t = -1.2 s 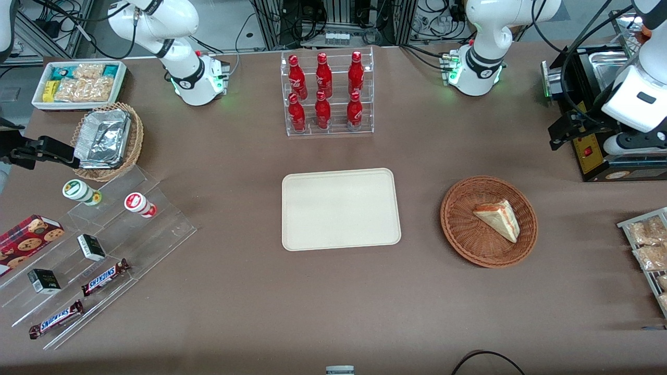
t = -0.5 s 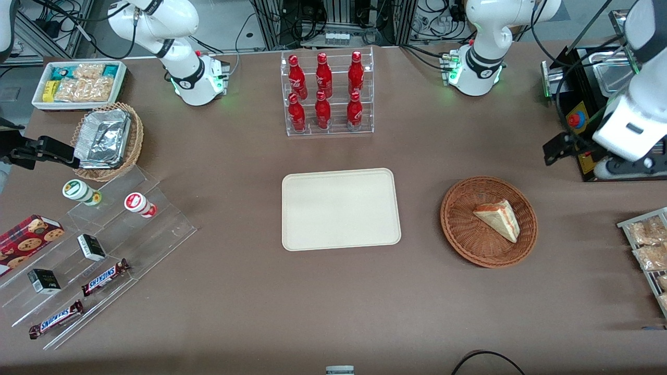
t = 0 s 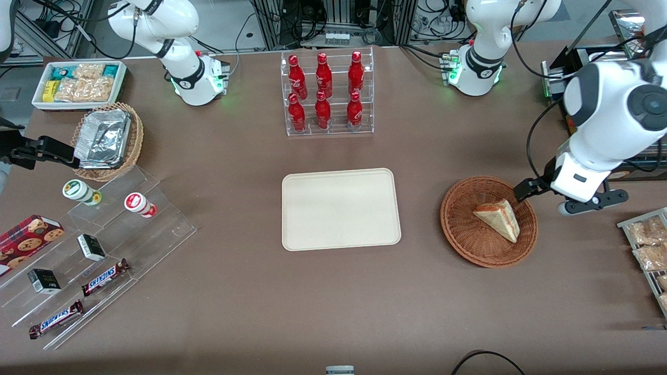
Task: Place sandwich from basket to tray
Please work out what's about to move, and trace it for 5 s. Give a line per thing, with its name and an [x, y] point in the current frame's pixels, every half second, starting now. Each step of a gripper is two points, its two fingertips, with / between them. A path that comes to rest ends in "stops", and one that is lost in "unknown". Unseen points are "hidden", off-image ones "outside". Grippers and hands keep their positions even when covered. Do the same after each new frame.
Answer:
triangular sandwich: [499, 219] [499, 219] [499, 219] [499, 219] [502, 220] [497, 218] [439, 211] [373, 211] [335, 211] stops
gripper: [520, 199]/[553, 190] [508, 208]/[532, 191] [501, 215]/[519, 198] [493, 221]/[509, 203] [501, 221]/[508, 214] [510, 215]/[514, 211] [429, 202]/[435, 200] [349, 197]/[355, 196] [330, 201]/[335, 200] [331, 201]/[337, 201] [328, 198]/[355, 196]

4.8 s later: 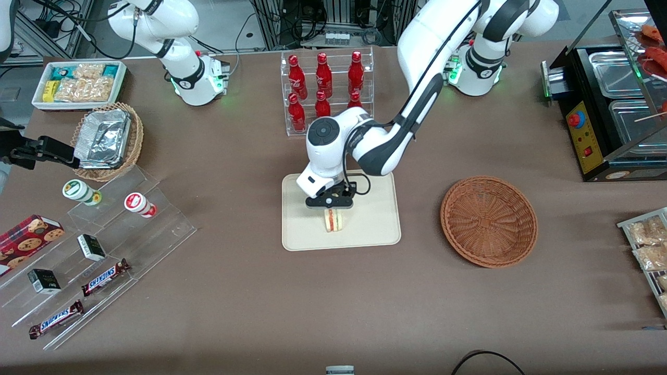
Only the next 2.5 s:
gripper: [326, 201]/[343, 201] [359, 188]/[392, 180] [450, 175]/[488, 165] [527, 144]/[569, 139] [559, 145]/[601, 140] [573, 152]/[616, 152]

